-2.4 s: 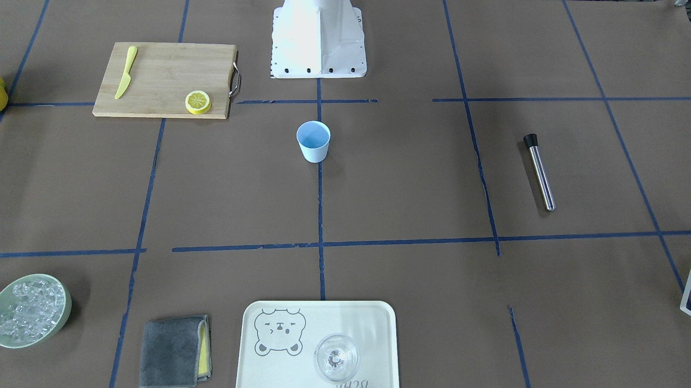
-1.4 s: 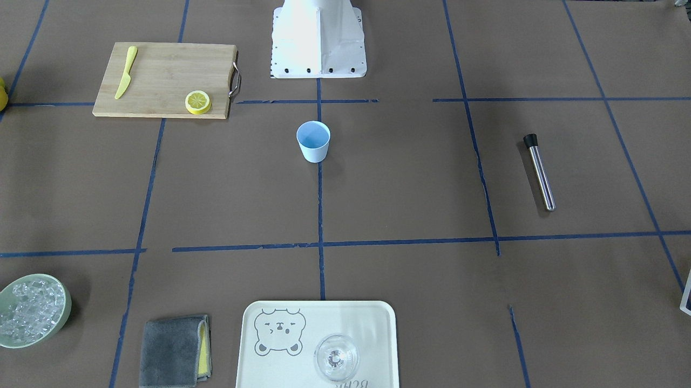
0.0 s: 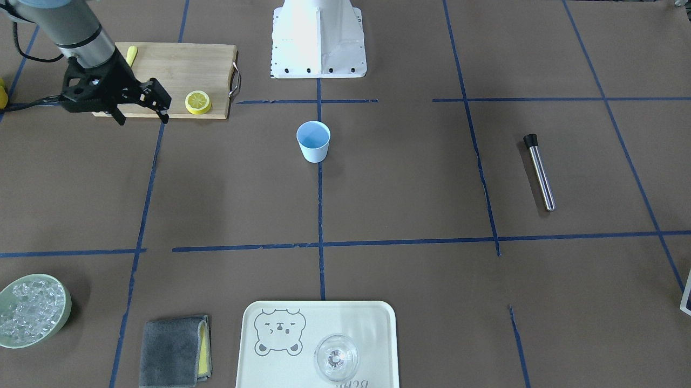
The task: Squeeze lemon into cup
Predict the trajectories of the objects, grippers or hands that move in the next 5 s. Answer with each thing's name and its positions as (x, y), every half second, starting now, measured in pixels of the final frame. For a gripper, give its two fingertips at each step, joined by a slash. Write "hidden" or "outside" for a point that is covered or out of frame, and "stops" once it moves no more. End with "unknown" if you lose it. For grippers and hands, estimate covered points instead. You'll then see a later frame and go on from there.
robot's right gripper: (164, 122)/(124, 124) (204, 106)/(168, 107) (216, 102)/(181, 103) (216, 101)/(181, 102) (214, 98)/(180, 98) (217, 98)/(183, 99) (217, 99)/(183, 100) (214, 102)/(180, 103) (213, 104)/(180, 104) (211, 105)/(184, 105) (210, 105)/(187, 105)

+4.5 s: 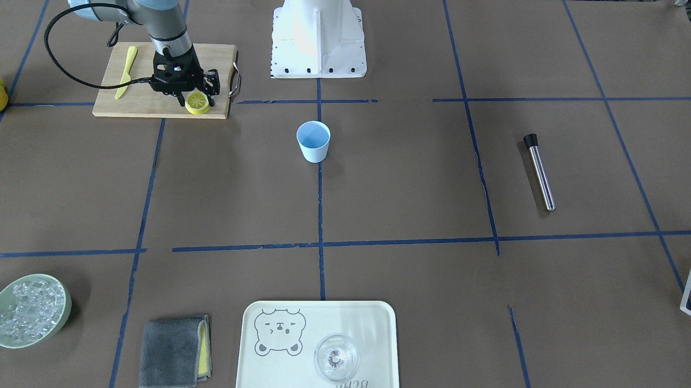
stack of lemon slices: (198, 102) (198, 102) (198, 102) (199, 102) (199, 100) (207, 94) (216, 88) (243, 92) (287, 107) (310, 116) (314, 120)
robot's right gripper: (211, 105)/(184, 105) (210, 105)/(187, 105) (211, 104)/(188, 104) (210, 103)/(189, 104) (209, 100)/(191, 101) (211, 93)/(194, 94) (226, 86)/(210, 88) (250, 87)/(234, 90) (301, 103)/(283, 106) (325, 120)/(307, 122) (327, 121)/(311, 123)

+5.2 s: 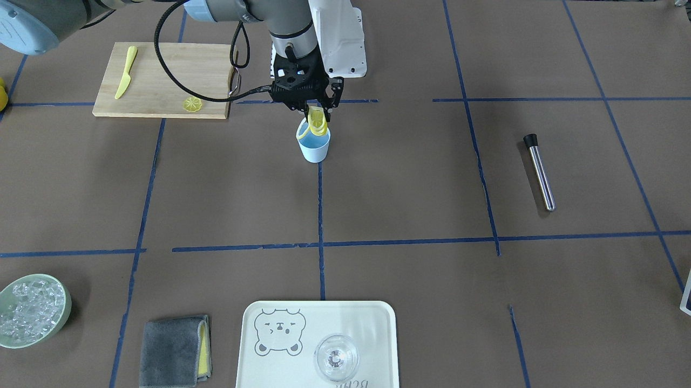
stack of lemon slices: (316, 122) (318, 130) (316, 136) stops
robot's left gripper: outside outside outside outside outside outside/(658, 146) (607, 160)/(569, 162) (581, 178)/(547, 179) (555, 179)/(522, 181) stops
robot's right gripper: (327, 120)/(311, 122) (329, 119)/(308, 121) (332, 118)/(303, 120) (322, 121)/(282, 122) (255, 128)/(211, 127) (182, 127)/(133, 131) (61, 123)/(8, 132) outside outside stops

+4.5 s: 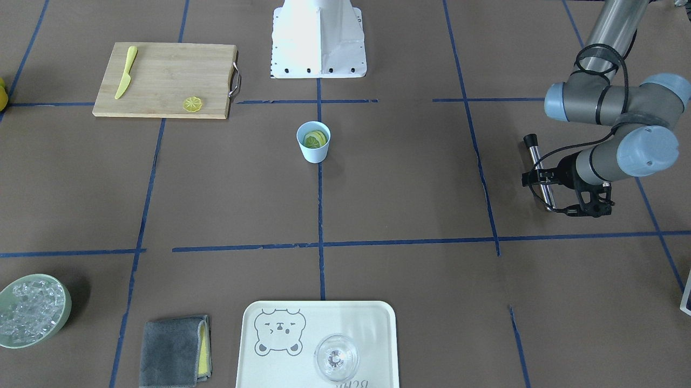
steel muddler with black tip: (539, 171) (541, 172) (540, 172) (530, 167) (501, 150) (472, 132) (427, 107) (378, 93) (343, 98) (329, 109) (328, 117)
robot's left gripper: (556, 181)/(523, 182) (555, 183)/(526, 184) (549, 190)/(539, 190) (543, 188)/(531, 188) (540, 182)/(526, 181) (486, 156)/(471, 153) (446, 111)/(431, 106) (391, 100)/(378, 96) (345, 99)/(332, 94) (334, 116)/(321, 110) (336, 127)/(324, 121)

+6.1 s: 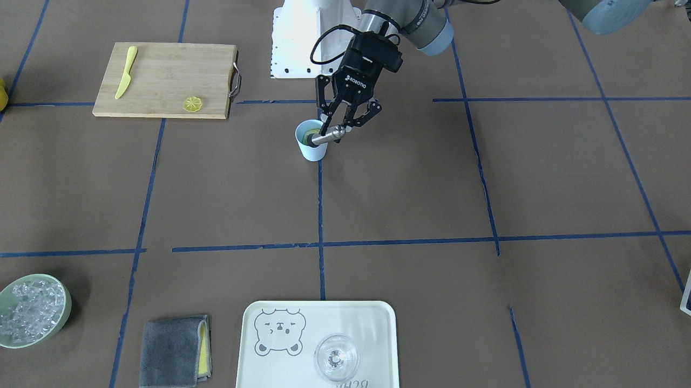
steel muddler with black tip: (328, 136) (326, 134) (324, 132) (322, 130) (323, 133) (326, 136) (331, 140) (336, 143) (412, 145) (493, 147) (545, 152)
robot's left gripper: (332, 143)/(320, 138) (327, 135)/(314, 129) (327, 136)/(315, 129) (326, 137)/(314, 131) (326, 139)/(315, 133) (326, 143)/(315, 138) (326, 142)/(314, 136) (339, 153)/(326, 146) (386, 173)/(373, 166) (499, 182)/(486, 177) (572, 157)/(558, 157)

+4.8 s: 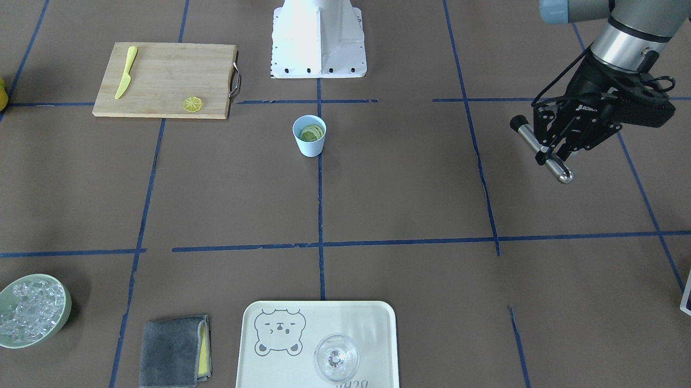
steel muddler with black tip: (541, 149) (552, 156) (563, 164) (564, 170) (553, 175) stops
robot's left gripper: (553, 166)/(539, 164) (587, 160)/(573, 161) (587, 177)/(574, 179) (569, 186)/(558, 187) (570, 185)/(550, 186) (586, 185)/(546, 187) (664, 198)/(616, 197) outside/(687, 179) outside outside outside

